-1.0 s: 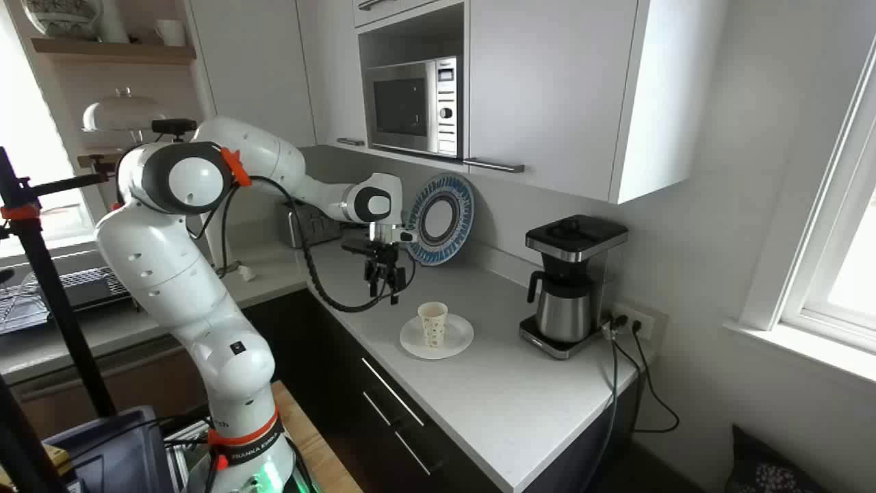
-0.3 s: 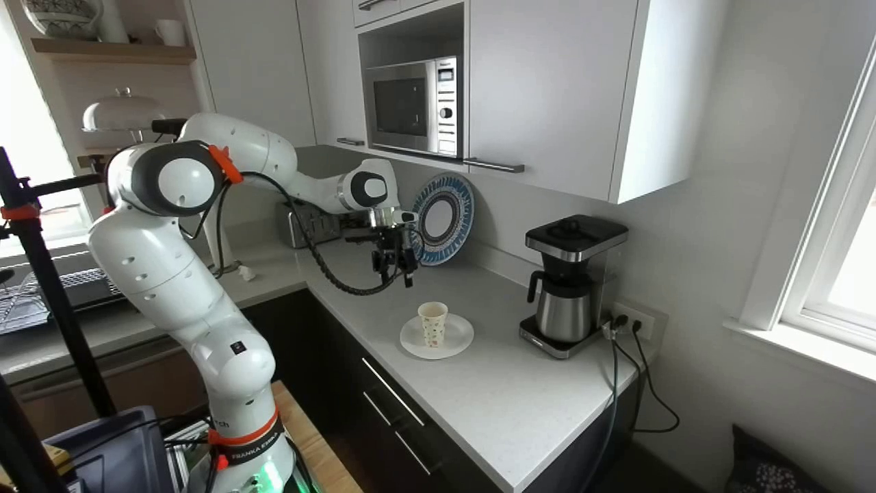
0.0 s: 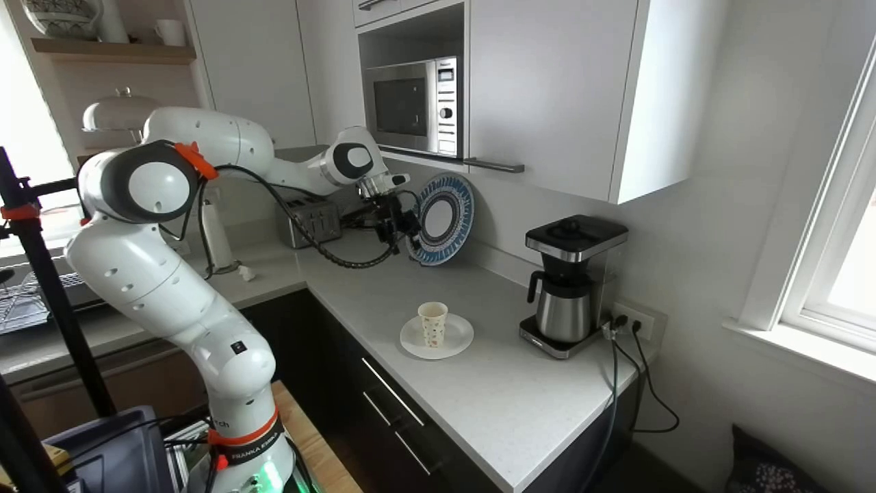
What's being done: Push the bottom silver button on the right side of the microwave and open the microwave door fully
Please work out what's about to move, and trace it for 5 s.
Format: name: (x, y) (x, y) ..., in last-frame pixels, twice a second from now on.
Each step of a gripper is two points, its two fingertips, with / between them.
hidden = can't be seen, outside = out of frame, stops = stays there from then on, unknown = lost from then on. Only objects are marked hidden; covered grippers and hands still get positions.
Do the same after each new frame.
gripper: (419, 250)/(399, 255) (416, 220)/(403, 222) (415, 213)/(406, 212) (420, 185)/(411, 177) (429, 162)/(422, 149) (435, 153)/(433, 149) (439, 153)/(439, 152) stops

